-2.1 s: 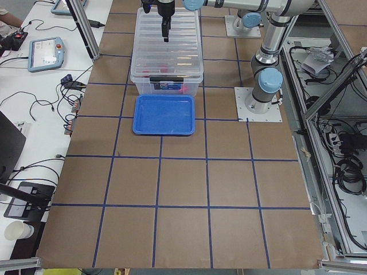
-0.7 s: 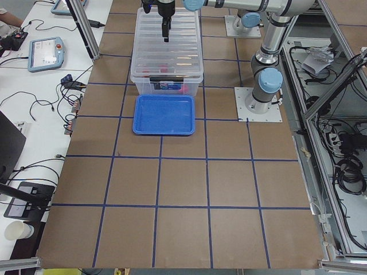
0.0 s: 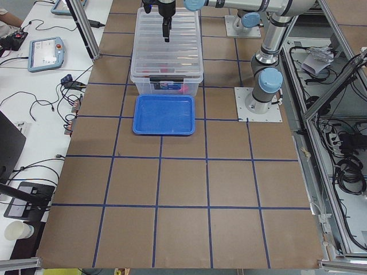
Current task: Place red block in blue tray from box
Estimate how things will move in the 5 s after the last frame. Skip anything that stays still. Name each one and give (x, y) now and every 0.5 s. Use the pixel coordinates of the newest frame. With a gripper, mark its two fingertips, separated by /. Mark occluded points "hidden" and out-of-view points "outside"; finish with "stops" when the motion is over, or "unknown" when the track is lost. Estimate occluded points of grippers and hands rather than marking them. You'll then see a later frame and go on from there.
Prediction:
clear plastic box lid: (167, 41) (167, 41) (167, 40) (168, 36) (168, 32) (168, 27) (168, 23) (168, 20) (168, 17) stops
black robot gripper: (167, 42)/(167, 37) (167, 42)/(167, 37) (167, 42)/(167, 38) (168, 42)/(167, 38) (168, 42)/(167, 38) (168, 42)/(167, 38) (167, 43)/(166, 39) (167, 44)/(166, 40) (166, 45)/(165, 41) (164, 59)/(163, 54) (162, 72)/(162, 67)

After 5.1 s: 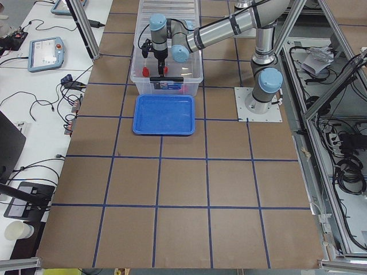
red block: hidden hidden hidden hidden hidden hidden hidden (163, 74) (166, 88) (168, 101) (170, 111)
black robot gripper: (162, 76)/(161, 70) (163, 79)/(163, 74) (164, 82)/(164, 77) (167, 84)/(167, 80) (166, 83)/(166, 79) (163, 81)/(163, 77) (162, 75)/(161, 72) (161, 77)/(161, 73) (164, 90)/(163, 87) (166, 104)/(165, 101) (167, 113)/(166, 109)

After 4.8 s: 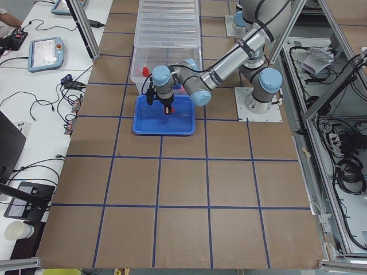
clear plastic box lid: (168, 17) (168, 17) (168, 17) (168, 17) (168, 17) (168, 18) (168, 22) (168, 26) (168, 30) (167, 34) (167, 38)
black robot gripper: (167, 114)/(167, 111) (165, 111)/(164, 106) (164, 102)/(163, 97) (167, 81)/(166, 76) (170, 61)/(169, 56) (172, 46)/(171, 41) stops

